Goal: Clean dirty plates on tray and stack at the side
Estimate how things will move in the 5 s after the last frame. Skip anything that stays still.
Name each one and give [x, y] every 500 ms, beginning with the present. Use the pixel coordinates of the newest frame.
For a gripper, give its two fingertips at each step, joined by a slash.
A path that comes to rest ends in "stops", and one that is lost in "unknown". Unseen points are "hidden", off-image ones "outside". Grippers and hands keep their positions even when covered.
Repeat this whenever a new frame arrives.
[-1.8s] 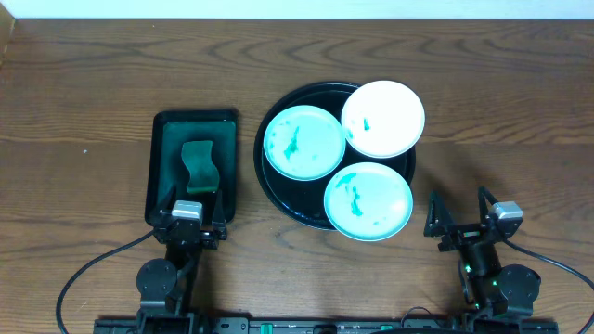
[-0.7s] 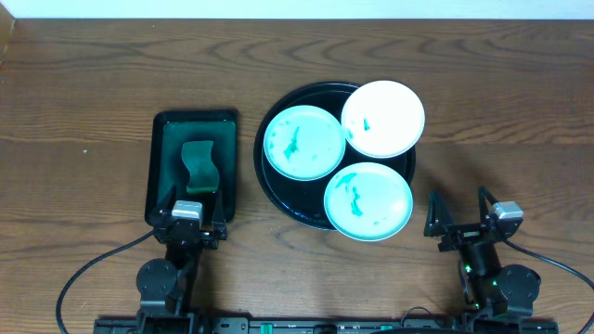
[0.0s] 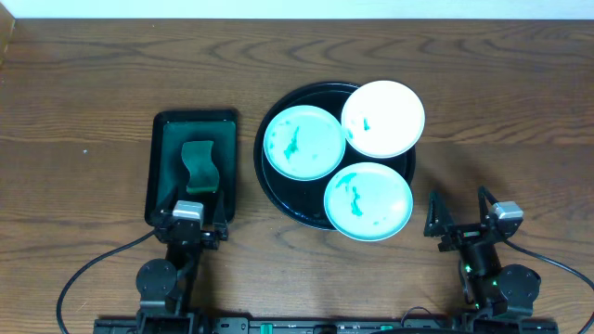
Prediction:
mint green plate: [304, 143] [304, 143] [304, 143] [304, 143] [304, 143] [304, 143] [304, 143] [304, 143] [301, 147] [298, 152] [297, 154]
robot's left gripper: [179, 186]/[220, 192] [195, 186]/[234, 196] [198, 188]/[236, 197] [199, 164]/[237, 166] [204, 150]/[240, 146] [204, 162]/[240, 158] [204, 164]/[240, 160] [204, 166]/[240, 161] [204, 166]/[240, 161] [194, 167]/[218, 165] [188, 168]/[209, 165]
robot's right gripper: [433, 191]/[478, 188] [437, 189]/[482, 188] [422, 189]/[469, 174] [405, 133]/[443, 128] [349, 180]/[387, 167] [344, 168]/[382, 154] [316, 163]/[346, 159] [323, 147]/[346, 149] [334, 149]/[335, 149] [334, 152]/[334, 152] [334, 155]/[334, 155]

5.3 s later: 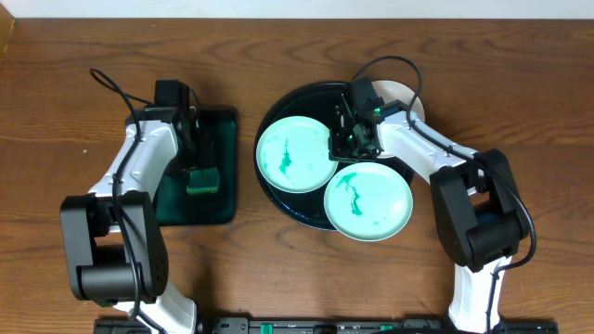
green sponge: [200, 167] [201, 168] [201, 168] [201, 168] [202, 167] [205, 160] [193, 132] [176, 98] [182, 121] [188, 143] [194, 166]
robot's left gripper: [186, 164]/[207, 160] [193, 170]/[213, 167] [192, 171]/[222, 165] [192, 160]/[216, 155] [205, 166]/[207, 165] [209, 164]/[211, 164] [178, 114]/[180, 114] [174, 104]/[176, 104] [172, 104]/[174, 104] [182, 158]/[185, 157] [192, 162]/[194, 162]

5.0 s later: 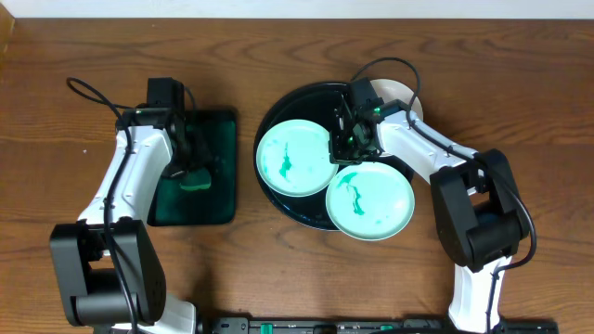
green sponge: [194, 166] [233, 165] [272, 163] [311, 161] [287, 156] [281, 154] [301, 160] [309, 164] [278, 163] [245, 160] [207, 160]
robot's left gripper: [192, 162]/[194, 162] [267, 143]/[269, 143] [282, 154]/[284, 154] [315, 168]/[316, 167] [280, 147]/[282, 146] [278, 159]/[279, 159] [311, 158]/[313, 158] [323, 166]/[325, 165] [273, 166]/[275, 165] [248, 138]/[250, 137] [204, 157]/[206, 156]
robot's right gripper: [335, 159]/[335, 159] [335, 159]/[335, 159] [335, 159]/[335, 159] [335, 160]/[335, 160] [335, 161]/[335, 161] [335, 161]/[335, 161] [335, 162]/[335, 162] [336, 163]/[336, 163] [336, 164]/[336, 164] [334, 160]/[334, 160] [332, 146]/[332, 146]

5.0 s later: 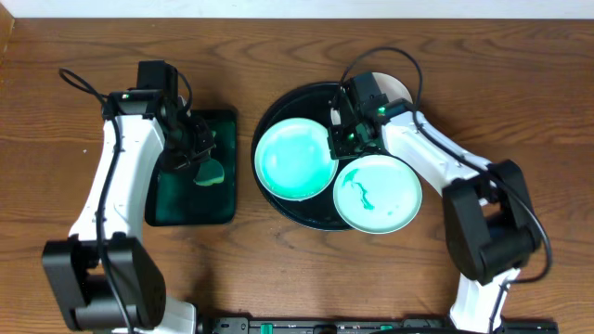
mint green plate: [296, 159] [300, 141] hidden hidden [354, 118] [343, 120] [325, 134] [322, 133] [367, 117] [464, 124] [492, 130]
robot's left gripper: [204, 156]/[206, 155] [208, 166]/[210, 165] [205, 166]/[207, 165] stops
robot's right gripper: [332, 148]/[332, 148] [332, 128]/[332, 128] [369, 101]/[369, 101] [358, 96]/[358, 96] [363, 95]/[363, 95] [350, 98]/[350, 98] [336, 116]/[336, 116] [335, 127]/[335, 127] [445, 95]/[445, 95] [538, 130]/[538, 130] [516, 143]/[531, 158]

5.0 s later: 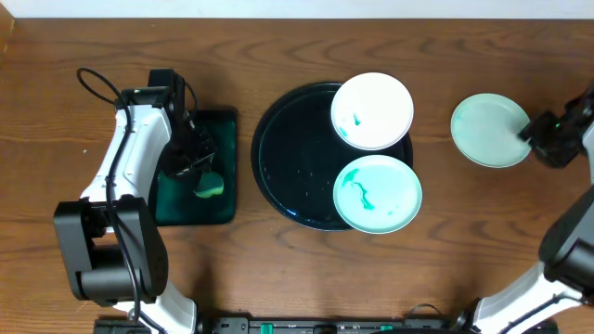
green sponge: [208, 171] [208, 171] [208, 171] [208, 171] [208, 171] [205, 170] [202, 169] [196, 161] [217, 147] [273, 151] [308, 170]
mint green plate: [378, 194] [378, 194] [378, 194] [378, 194] [375, 181] [359, 180] [340, 182] [328, 184] stops
white plate: [372, 111] [372, 111] [372, 111] [372, 111] [363, 102] stops
robot's left gripper: [204, 170]/[206, 169] [204, 169]/[206, 169] [204, 169]/[206, 168] [204, 169]/[206, 169] [204, 169]/[206, 169] [204, 169]/[206, 168] [193, 153]/[195, 152] [197, 168]/[199, 167] [192, 141]/[194, 140] [282, 154]/[283, 153] [298, 170]/[300, 169]
robot's right gripper: [519, 135]/[535, 151] [423, 109]/[445, 110] [413, 180]/[431, 185] [406, 201]/[426, 211] [411, 192]/[411, 192] [377, 188]/[377, 188] [366, 180]/[366, 180] [364, 181]/[364, 181] stops

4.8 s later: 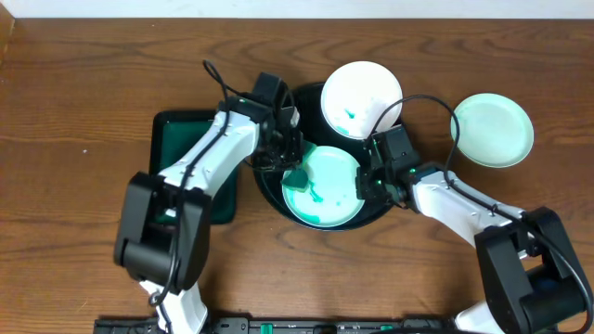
green sponge: [298, 166] [323, 177] [332, 184] [309, 185] [278, 174] [280, 174] [288, 174] [298, 175] [293, 173] [261, 167] [235, 165]
mint green plate: [324, 186] [323, 186] [320, 186] [311, 188] [302, 185] [302, 185] [302, 185] [303, 186] [302, 185] [310, 186] [330, 188]
round black tray: [332, 156] [332, 156] [329, 157] [323, 159] [317, 156] stops
robot's left gripper: [298, 164]/[300, 164] [307, 174]/[309, 174] [345, 184]/[346, 184] [302, 186]/[303, 186] [272, 174]/[274, 174] [278, 175]/[280, 175] [282, 176]/[284, 176] [313, 177]/[315, 177] [293, 173]/[295, 172] [233, 161]/[235, 160] [206, 161]/[208, 160]
robot's right gripper: [360, 182]/[360, 182] [359, 182]/[359, 182] [360, 182]/[360, 182] [350, 186]/[350, 186] [344, 184]/[344, 184] [342, 183]/[351, 183] [338, 180]/[338, 180] [338, 179]/[338, 179] [338, 178]/[338, 178] [343, 172]/[343, 172] [369, 164]/[369, 164]

